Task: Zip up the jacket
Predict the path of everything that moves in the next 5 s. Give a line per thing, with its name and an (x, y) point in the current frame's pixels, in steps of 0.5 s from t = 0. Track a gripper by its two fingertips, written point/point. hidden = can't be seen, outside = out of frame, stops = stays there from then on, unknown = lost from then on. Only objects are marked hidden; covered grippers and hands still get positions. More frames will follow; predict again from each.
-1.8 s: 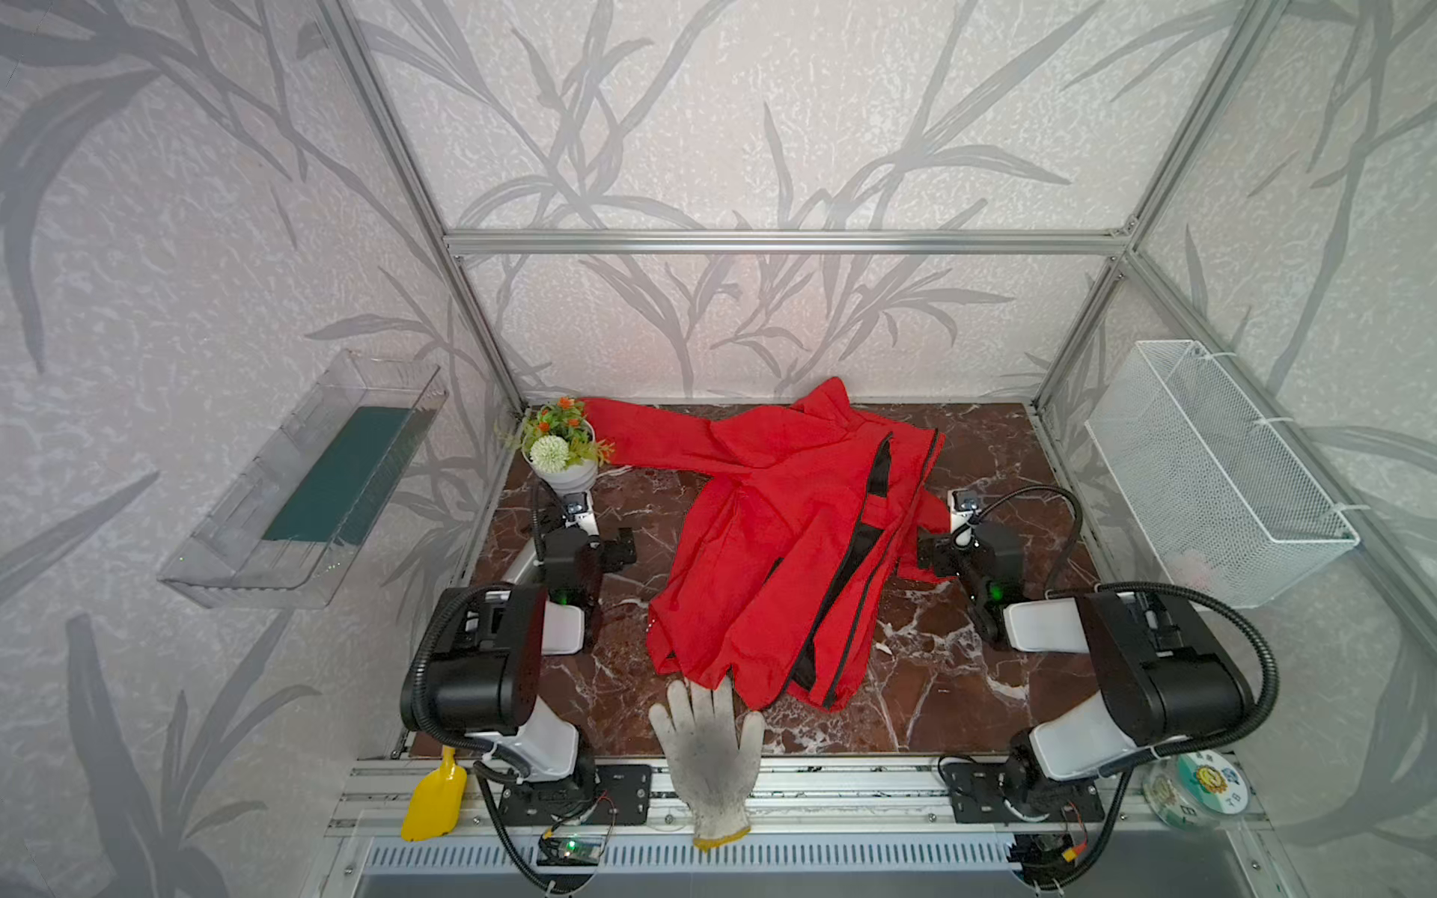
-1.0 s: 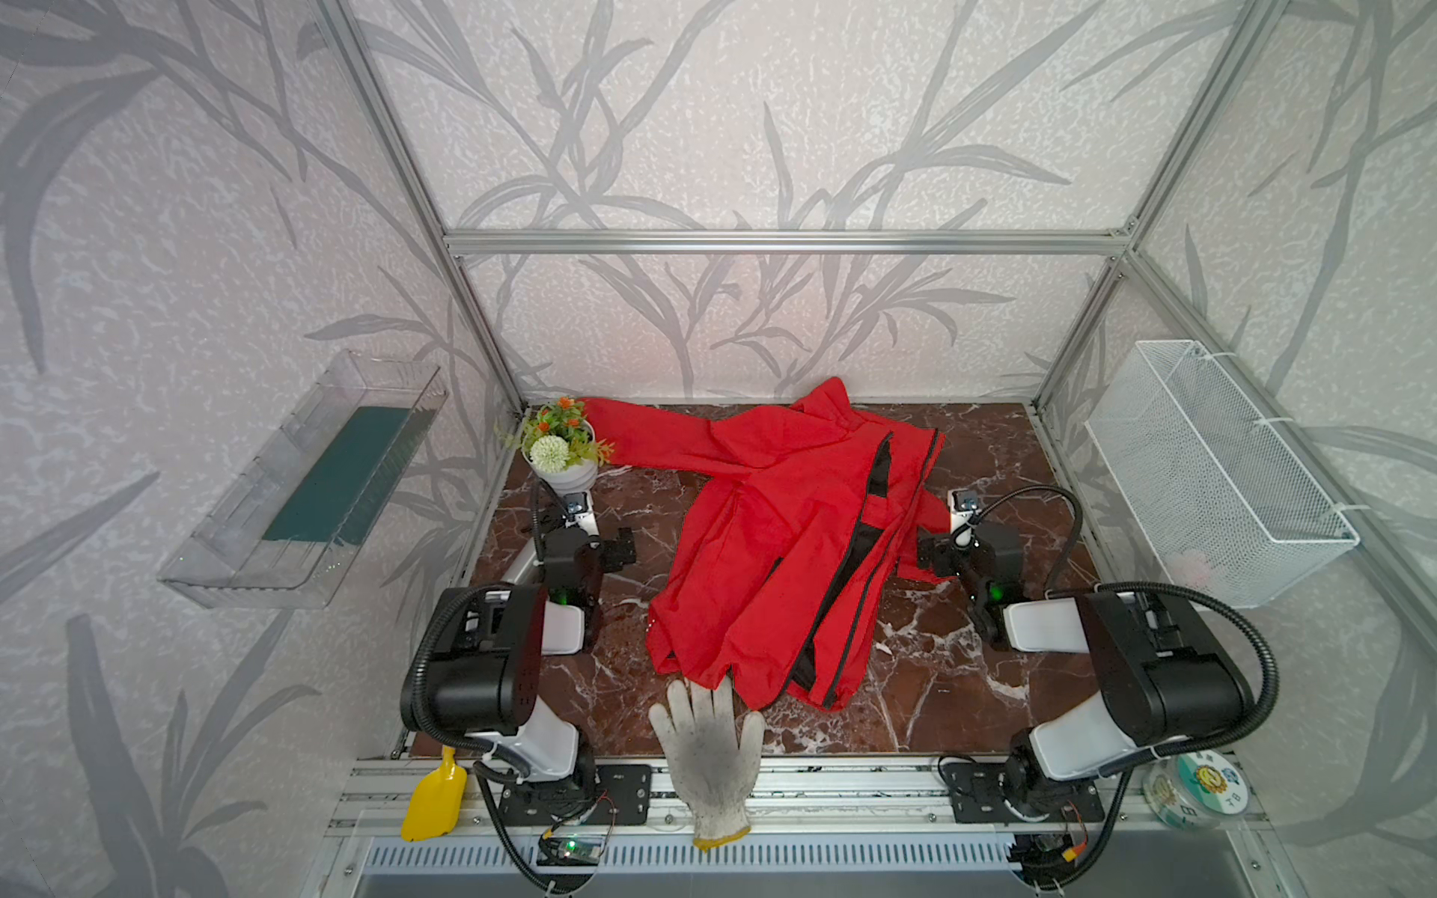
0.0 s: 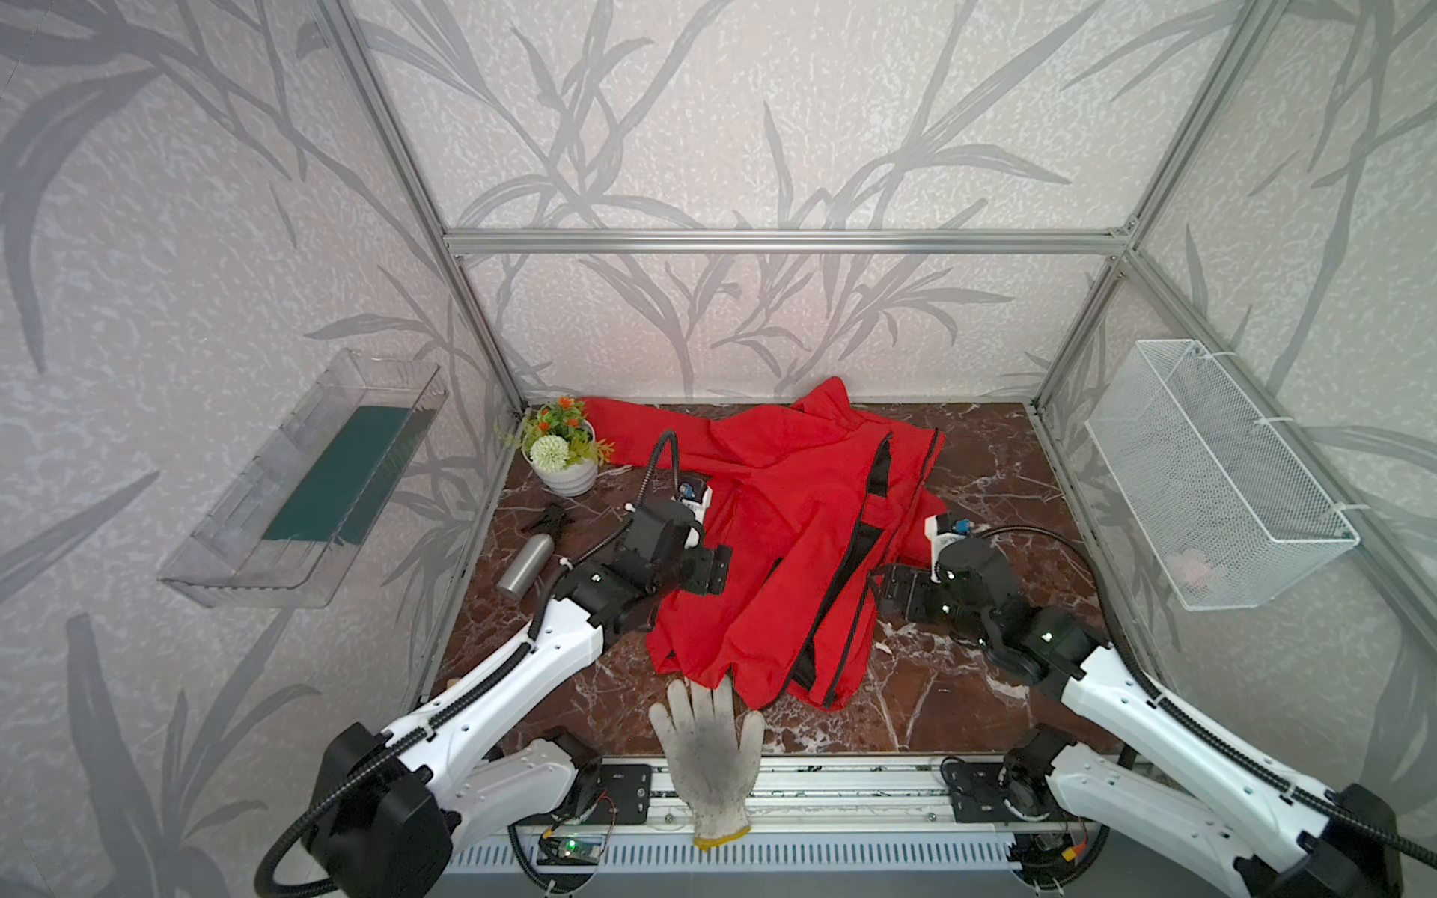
left gripper: (730, 548)/(723, 586) (746, 564)/(736, 599) (761, 579)/(749, 612) (770, 563)/(754, 603) (770, 555)/(759, 593) (775, 558)/(764, 585) (763, 578)/(751, 604) (739, 608)/(727, 642) (757, 602)/(746, 624) (763, 581)/(752, 605) (768, 568)/(758, 588)
right gripper: (878, 611)/(885, 568) (857, 626)/(863, 587) (836, 642)/(841, 606) (802, 642)/(796, 609) (780, 644)/(770, 613) (785, 630)/(776, 611) (786, 617)/(777, 604) (781, 604)/(775, 593) (770, 586)/(763, 575) (770, 573)/(765, 564) (773, 563)/(769, 554)

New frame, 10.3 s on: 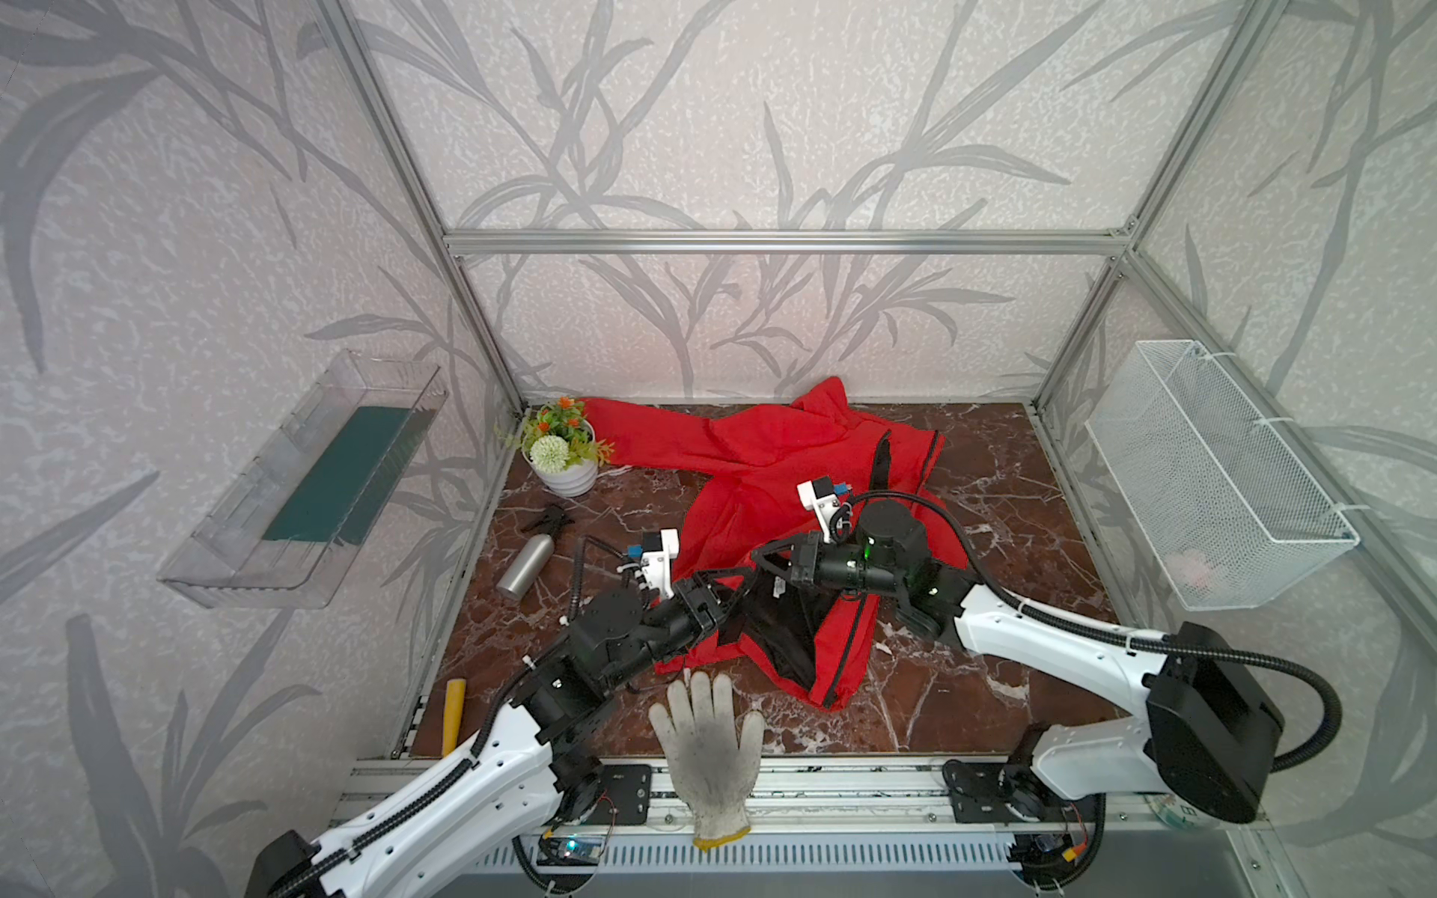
right gripper: (754, 559)/(752, 550) (762, 551)/(760, 542) (756, 548)/(754, 539) (746, 551)/(744, 542) (742, 557)/(740, 548) (737, 560)/(735, 551) (731, 562)/(729, 553) (729, 564)/(727, 555) (727, 566)/(724, 557) (733, 565)/(730, 555) (787, 599)/(791, 576)

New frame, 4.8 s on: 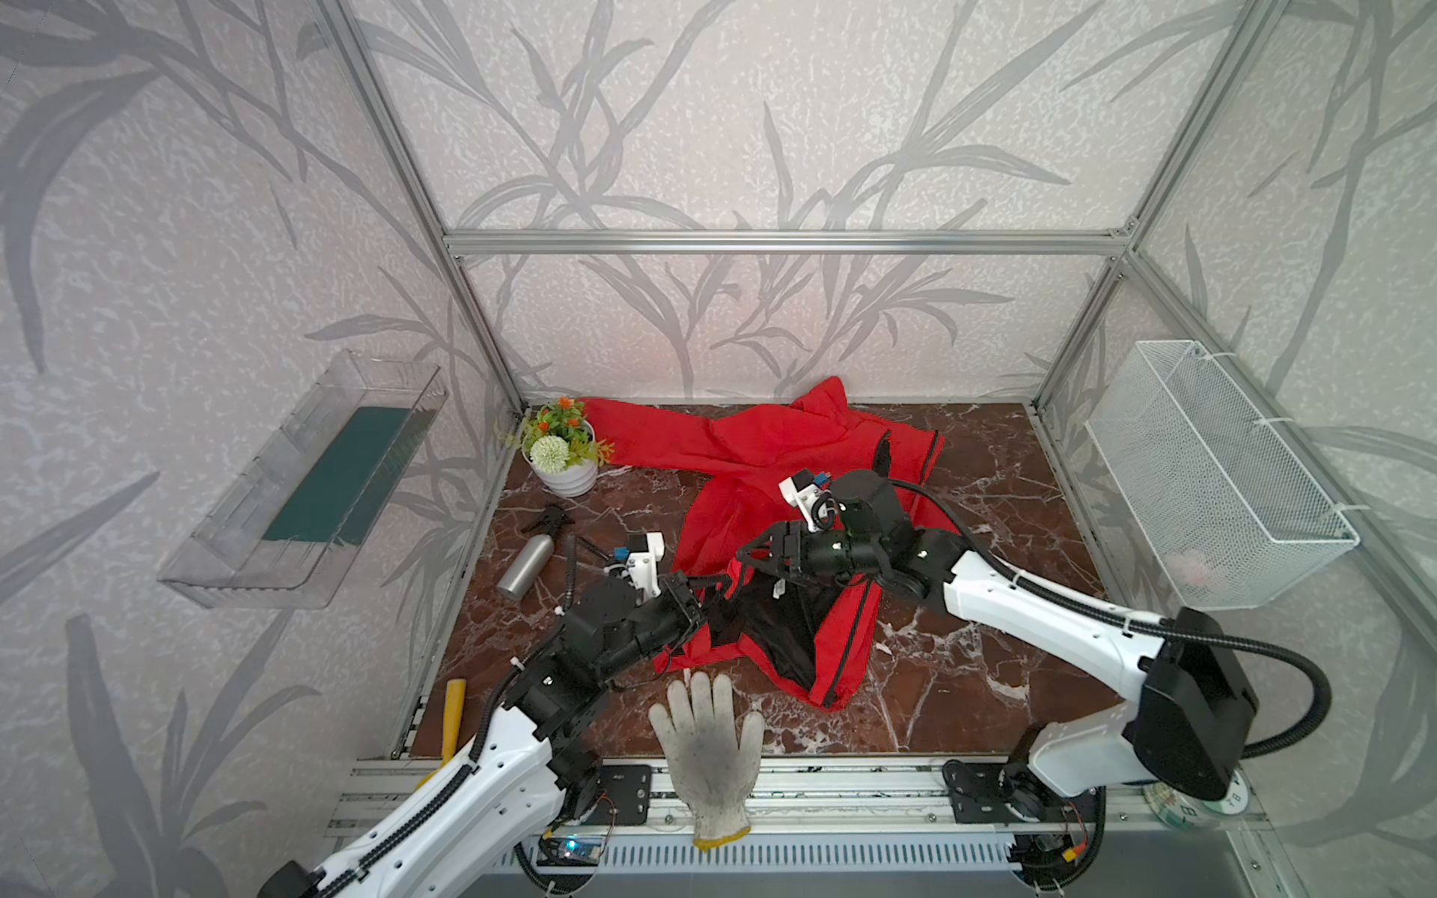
right gripper: (743, 563)/(739, 552) (826, 632)/(837, 602) (836, 652)/(841, 635) (822, 646)/(820, 634) (792, 632)/(797, 614) (774, 626)/(783, 604) (786, 653)/(787, 633) (790, 671)/(784, 652) stops

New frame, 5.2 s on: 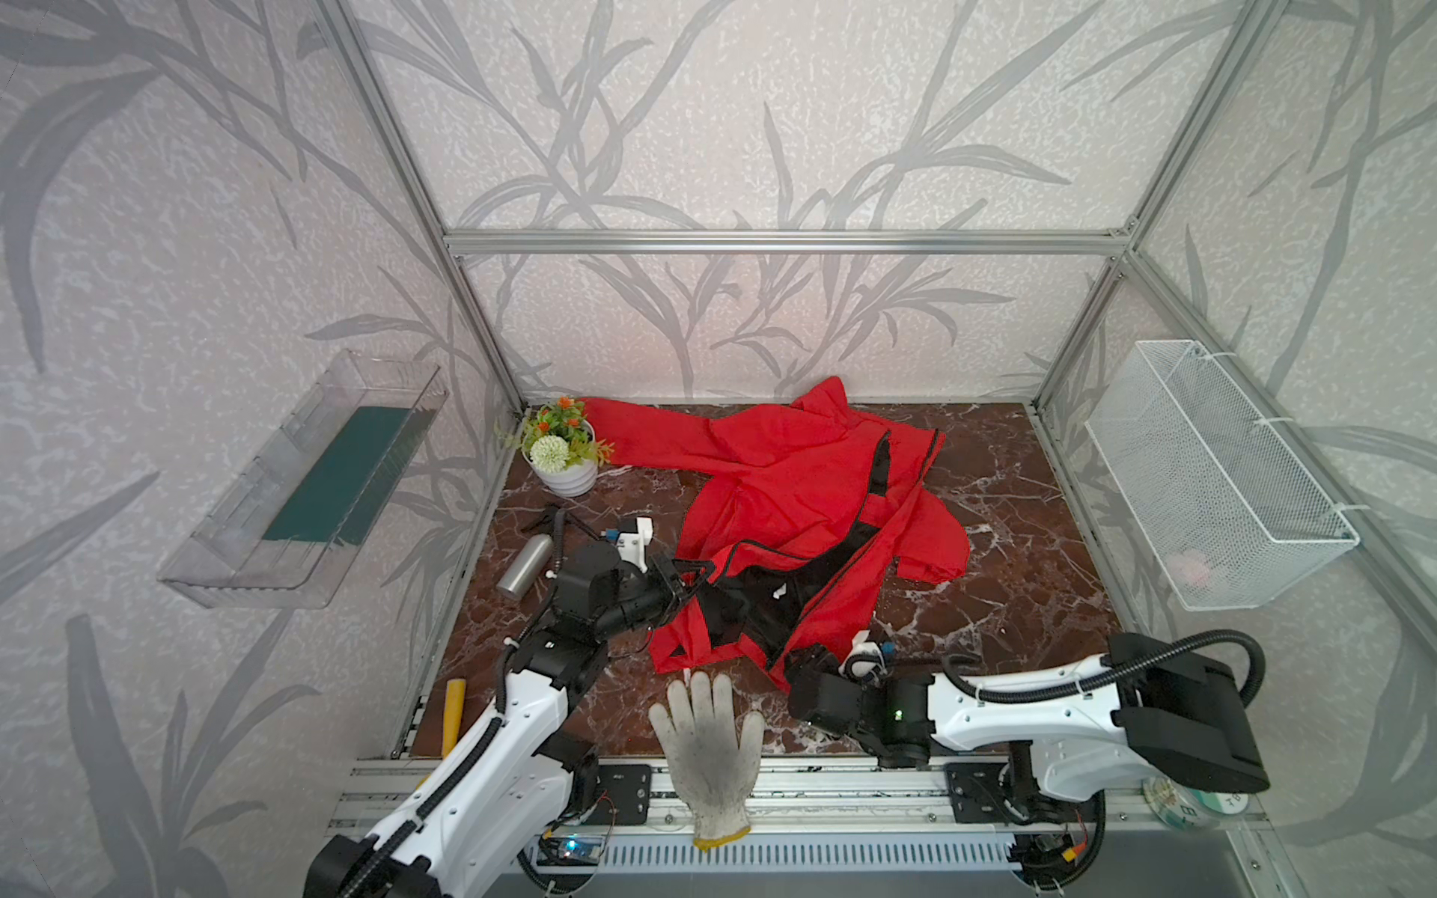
left gripper: (712, 561)/(707, 570) (710, 561)/(705, 570) (707, 563)/(703, 572) (711, 572)/(706, 581) (710, 575)/(706, 584) (710, 575)/(705, 584) (711, 576)/(706, 585) (721, 583)/(717, 592) (745, 595)/(741, 604) (767, 605)/(763, 614) (777, 608)/(772, 617)
right gripper: (788, 669)/(793, 656) (788, 678)/(795, 665) (805, 672)/(812, 658) (843, 636)/(849, 623) (817, 630)/(824, 616) (808, 635)/(815, 621) (823, 639)/(829, 624) (848, 644)/(854, 630) (832, 628)/(836, 615) (805, 602)/(807, 592) (798, 597)/(800, 588)

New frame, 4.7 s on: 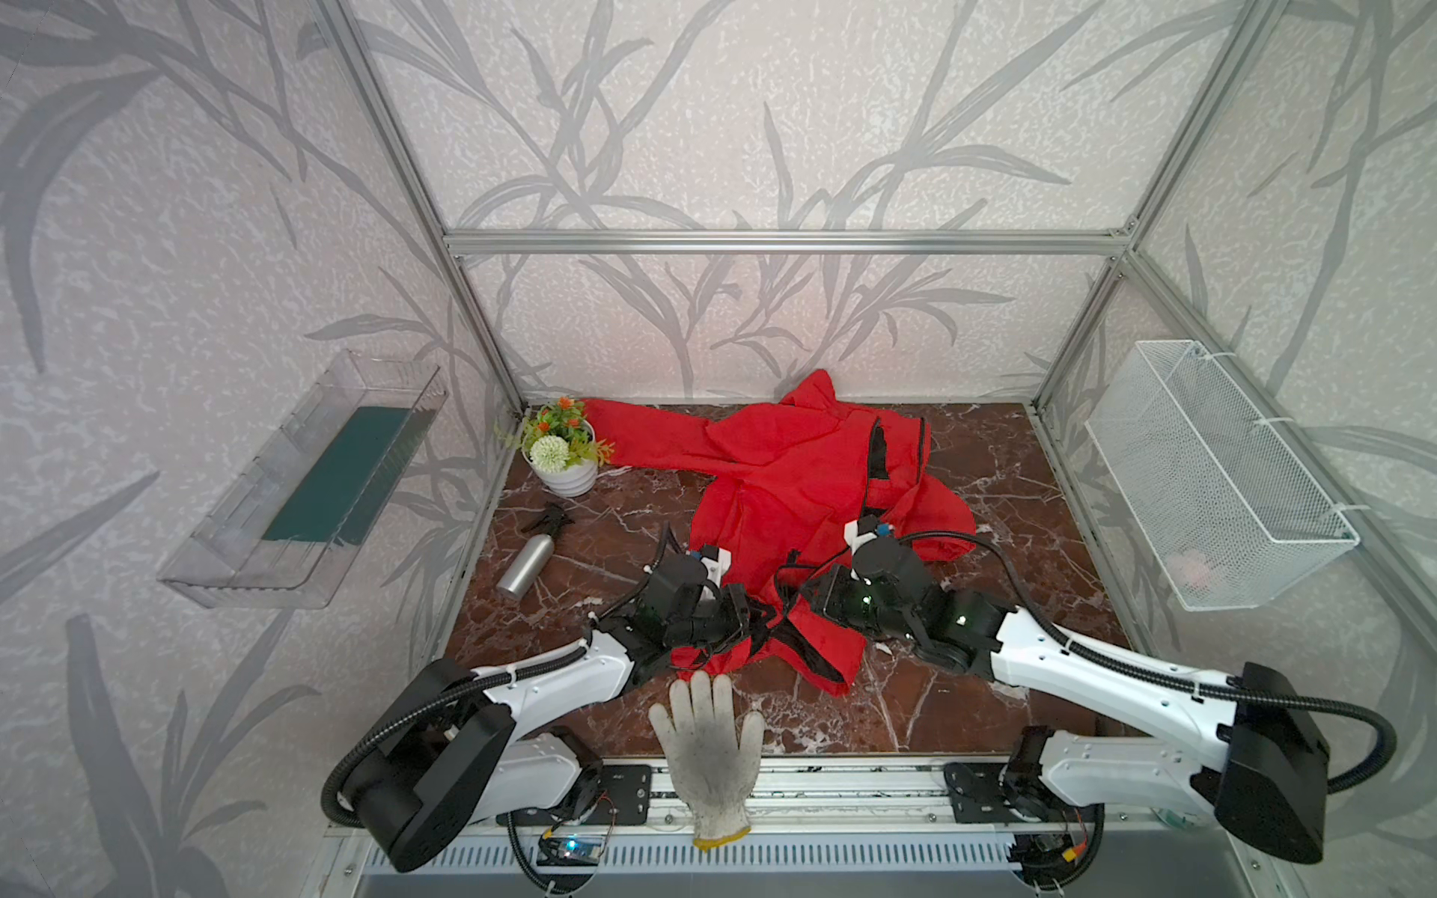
left gripper: (775, 608)/(770, 617) (778, 607)/(774, 616) (782, 606)/(778, 615) (789, 614)/(784, 623) (792, 612)/(788, 621) (800, 611)/(795, 620) (800, 614)/(795, 623) (762, 586)/(757, 595) (749, 583)/(744, 592) stops
right gripper: (802, 593)/(804, 584) (794, 600)/(796, 591) (789, 605)/(792, 596) (793, 592)/(795, 583) (800, 601)/(802, 592) (807, 620)/(809, 611) (815, 646)/(814, 633) (801, 667)/(812, 650) (779, 666)/(803, 644) (782, 654)/(808, 635) (788, 649)/(813, 631)

